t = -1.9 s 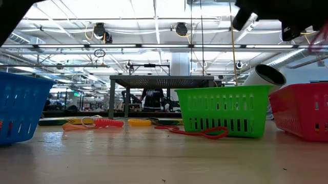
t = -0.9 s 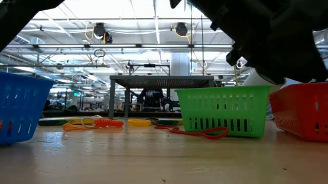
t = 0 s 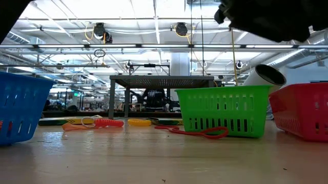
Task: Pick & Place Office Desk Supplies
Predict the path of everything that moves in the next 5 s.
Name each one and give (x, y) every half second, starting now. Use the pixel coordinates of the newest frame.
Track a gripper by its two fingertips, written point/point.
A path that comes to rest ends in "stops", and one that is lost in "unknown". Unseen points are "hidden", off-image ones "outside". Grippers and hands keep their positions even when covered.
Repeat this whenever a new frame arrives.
red coil keychain: (105, 123) (105, 123) (105, 123) (105, 123) (105, 123) (105, 122) (104, 122) (122, 124) (149, 83) (66, 35) (31, 69)
orange rubber band: (85, 126) (85, 126) (85, 126) (85, 126) (85, 126) (85, 125) (85, 125) (93, 127) (104, 129) stops
robot's left gripper: (284, 33)/(308, 30) (237, 23)/(249, 19) (162, 37)/(167, 36) (121, 74)/(124, 69) (107, 113)/(114, 106) (104, 125)/(115, 121) (104, 133)/(112, 132) (123, 122)/(124, 121) (145, 76)/(145, 76) (68, 33)/(68, 33) outside

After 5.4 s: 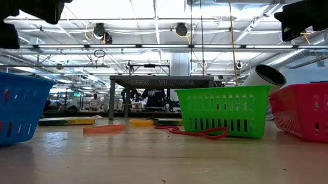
red coil keychain: (3, 96) (4, 126) stops
orange rubber band: (104, 129) (104, 129) (104, 129) (104, 129) (104, 129) (104, 129) (104, 129) (104, 129) (98, 125) (98, 129) (98, 129)
robot's left gripper: outside outside (84, 66)/(89, 55) (122, 107)/(133, 103) (116, 101)/(126, 101) (99, 119)/(109, 120) (96, 133)/(107, 134) (97, 133)/(104, 134) (101, 132)/(101, 132) (117, 82)/(117, 81) (115, 115)/(122, 115)

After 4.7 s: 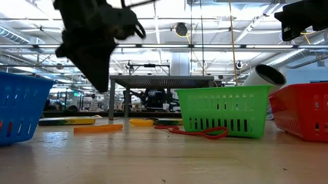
orange rubber band: (98, 129) (98, 129) (98, 129) (98, 129) (98, 129) (98, 129) (98, 129) (98, 129) (98, 129) (110, 114) (134, 67)
robot's left gripper: (109, 95)/(110, 95) (111, 114)/(121, 115) (103, 115)/(116, 116) (96, 119)/(108, 122) (92, 119)/(103, 123) (85, 127)/(96, 131) (88, 134)/(99, 138) (93, 135)/(102, 138) (99, 137)/(99, 137) (108, 120)/(108, 120) (127, 63)/(127, 63)

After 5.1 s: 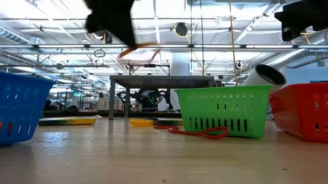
orange rubber band: (139, 55) (229, 18) (318, 21) (317, 67) (307, 77) (315, 83) hidden hidden hidden hidden hidden
robot's left gripper: (139, 51)/(139, 51) (221, 16)/(221, 16) (319, 4)/(319, 4) (314, 55)/(314, 55) (290, 71)/(291, 71) (302, 77)/(315, 73) (315, 65)/outside outside (285, 19)/(299, 4) (254, 15)/(263, 2) (174, 55)/(172, 49)

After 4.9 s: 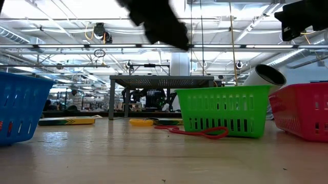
yellow coil keychain: (142, 123) (142, 123) (142, 123) (142, 123) (142, 123) (142, 123) (143, 122) (139, 118) (108, 100) (48, 70) (0, 47)
robot's left gripper: (191, 47)/(192, 40) (136, 86)/(134, 84) (133, 104)/(127, 103) (148, 111)/(144, 110) (146, 118)/(142, 117) (145, 126)/(142, 127) (148, 125)/(149, 128) (141, 127)/(141, 127) (123, 91)/(123, 91) (48, 22)/(48, 22) outside

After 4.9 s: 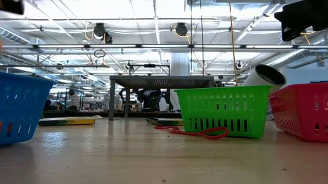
red coil keychain: (4, 126) (4, 126) (4, 126) (4, 126) (4, 126) (4, 126) hidden hidden (11, 131) (66, 73) hidden
yellow coil keychain: (0, 47) hidden hidden hidden hidden hidden hidden hidden hidden (52, 53) hidden
blue plastic basket: (10, 108) (10, 108) (10, 108) (10, 108) (10, 108) (9, 108) (6, 108) (2, 108) (12, 109) (45, 54) (89, 19)
robot's left gripper: outside outside outside outside outside outside outside outside outside outside (73, 44)/(73, 44)

